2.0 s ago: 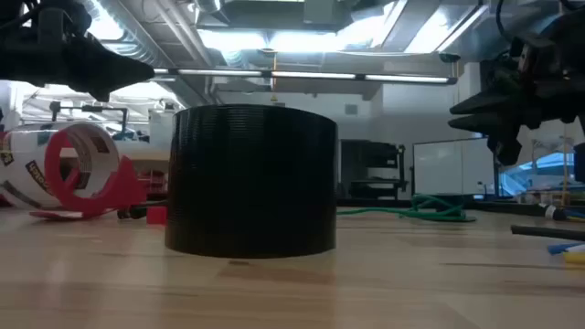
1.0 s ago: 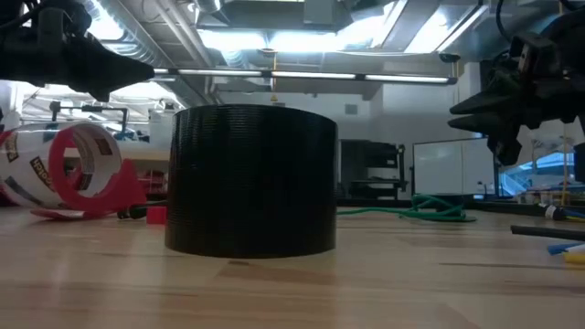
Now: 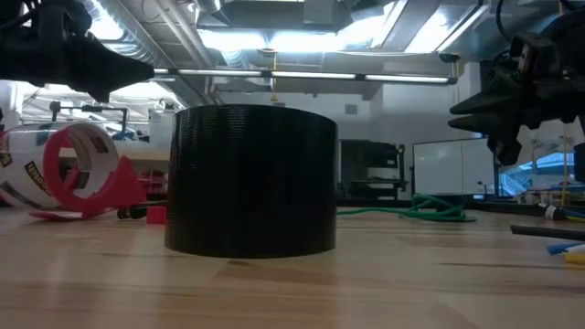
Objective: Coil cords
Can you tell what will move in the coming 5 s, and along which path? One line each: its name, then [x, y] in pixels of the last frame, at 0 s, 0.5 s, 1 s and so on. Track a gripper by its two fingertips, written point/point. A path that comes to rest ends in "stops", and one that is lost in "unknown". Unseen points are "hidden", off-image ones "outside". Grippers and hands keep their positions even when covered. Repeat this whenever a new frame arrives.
robot's left gripper: [154, 73]/[153, 71] [153, 39]/[151, 34] [173, 9]/[172, 3] [262, 26]/[264, 22] [297, 109]/[299, 104] [354, 137]/[356, 131] [384, 141]/[387, 136] [406, 182]/[409, 176] [420, 168]/[423, 163] [426, 165]/[429, 160] [433, 163]/[436, 161]
robot's right gripper: [450, 119]/[449, 130] [449, 117]/[448, 127] [443, 84]/[441, 96] [440, 86]/[439, 97] [446, 123]/[448, 135] [447, 125]/[449, 137] [447, 126]/[449, 138] [447, 128]/[449, 140] [457, 148]/[462, 159] stops

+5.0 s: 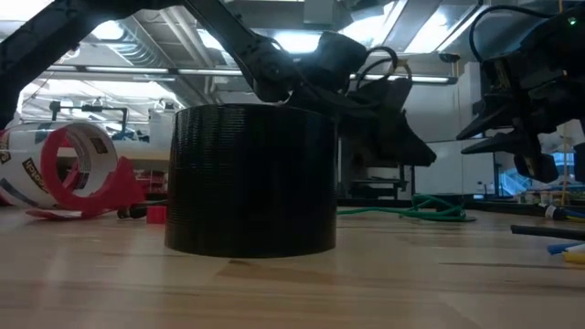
green cord with round dark puck: [422, 210] [422, 210] [422, 210] [423, 210] [423, 210] [424, 210] [424, 210] [436, 209] [444, 207] [399, 192] [354, 178]
robot's left gripper: [433, 163]/[436, 161] [419, 176]/[428, 171] [425, 164]/[437, 155] [424, 172]/[437, 160] [420, 195]/[434, 181] [420, 196]/[434, 182] [419, 196]/[433, 181] [435, 201]/[448, 184] [443, 193]/[443, 192] [414, 191]/[414, 191] [356, 152]/[356, 152]

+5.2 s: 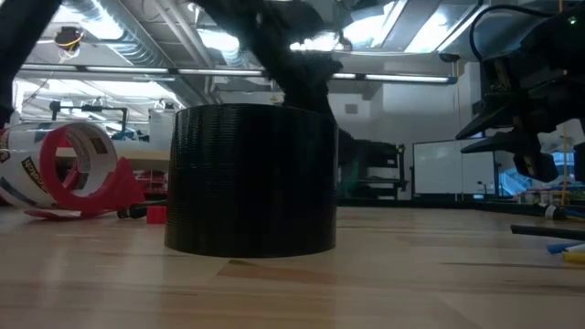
green cord with round dark puck: [335, 172] [331, 145] [327, 118] [331, 120] [331, 119] [325, 122] [330, 120] [334, 116] [332, 111] [311, 184] [305, 203]
robot's left gripper: [335, 127]/[335, 127] [330, 41]/[330, 41] [314, 77]/[314, 77] [318, 81]/[318, 81] [318, 82]/[318, 82] [313, 86]/[313, 86] [315, 83]/[315, 83] [323, 76]/[323, 76] [331, 67]/[331, 67] [334, 63]/[334, 63] [245, 121]/[245, 120]
robot's right gripper: [457, 142]/[462, 154] [457, 142]/[461, 153] [442, 122]/[445, 133] [429, 101]/[431, 113] [386, 67]/[386, 80] [350, 90]/[353, 101] [343, 77]/[345, 88] [345, 81]/[347, 91] [345, 83]/[346, 93] [346, 88]/[346, 89] [346, 88]/[347, 92]

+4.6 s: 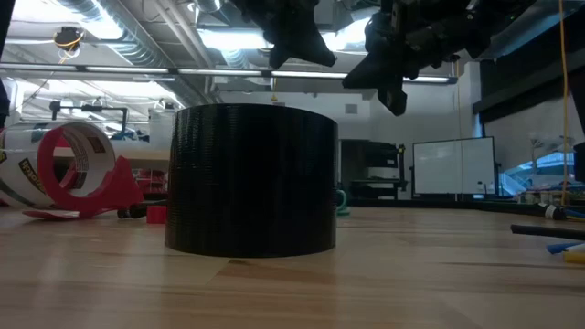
green cord with round dark puck: [305, 203] [305, 203] [305, 203] [305, 203] [305, 203] [305, 203] [305, 203] [304, 198] [295, 171] [287, 144] [286, 117]
robot's left gripper: [332, 66]/[332, 66] [229, 125]/[230, 125] [146, 158]/[146, 161] [154, 148]/[159, 145] [184, 174]/[193, 165] [213, 191]/[222, 181] [236, 198]/[246, 188] [253, 201]/[261, 192] [261, 178]/[261, 178] [266, 100]/[266, 100] [274, 62]/[274, 62]
robot's right gripper: [346, 88]/[346, 90] [346, 87]/[347, 91] [363, 99]/[366, 109] [394, 113]/[397, 116] [374, 116]/[377, 120] [370, 114]/[373, 118] [369, 113]/[372, 117] [369, 113]/[372, 117] [369, 113]/[372, 117] [342, 83]/[344, 88] [327, 53]/[329, 60]

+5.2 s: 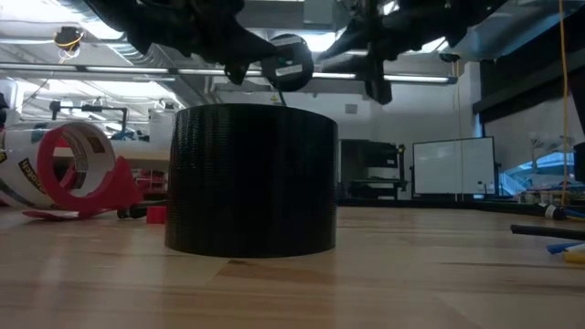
green cord with round dark puck: [288, 106] [285, 114] [289, 106] [291, 101] [290, 106] [285, 116] [281, 111] [282, 100] [289, 86] [294, 72] [300, 75]
robot's left gripper: [275, 55]/[275, 55] [270, 65]/[270, 65] [277, 48]/[277, 48] [278, 42]/[278, 42] [280, 57]/[279, 54] [275, 77]/[278, 74] [238, 69]/[246, 69] [247, 86]/[254, 79] [258, 94]/[266, 86] [257, 96]/[265, 88] [272, 83]/[280, 74]
robot's right gripper: [322, 64]/[325, 75] [309, 54]/[315, 83] [307, 46]/[310, 74] [302, 55]/[303, 70] [300, 66]/[300, 67] [298, 79]/[298, 79] [298, 76]/[298, 76] [296, 56]/[296, 56] [299, 40]/[299, 40] outside outside

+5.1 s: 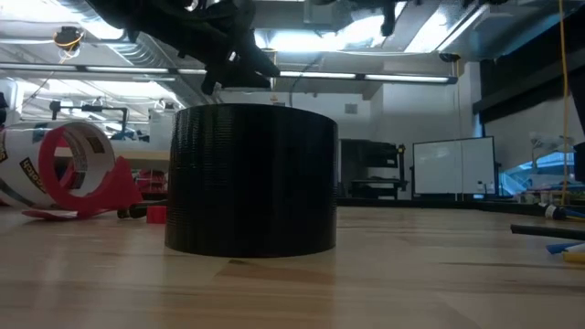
green cord with round dark puck: [301, 76] [352, 81] [350, 90] [347, 93] [341, 84] [340, 78] stops
robot's left gripper: [272, 85]/[280, 76] [275, 107]/[284, 98] [300, 93]/[306, 85] [309, 62]/[313, 50] [314, 45]/[318, 33] [319, 39]/[322, 26] [315, 60]/[320, 52] [323, 99]/[333, 86] [320, 99]/[329, 99] [340, 95]/[351, 92] [344, 95]/[357, 93]
robot's right gripper: outside outside [377, 36]/[377, 36] [375, 46]/[375, 46] [364, 31]/[364, 31] [366, 20]/[366, 20] [367, 24]/[367, 24] stops

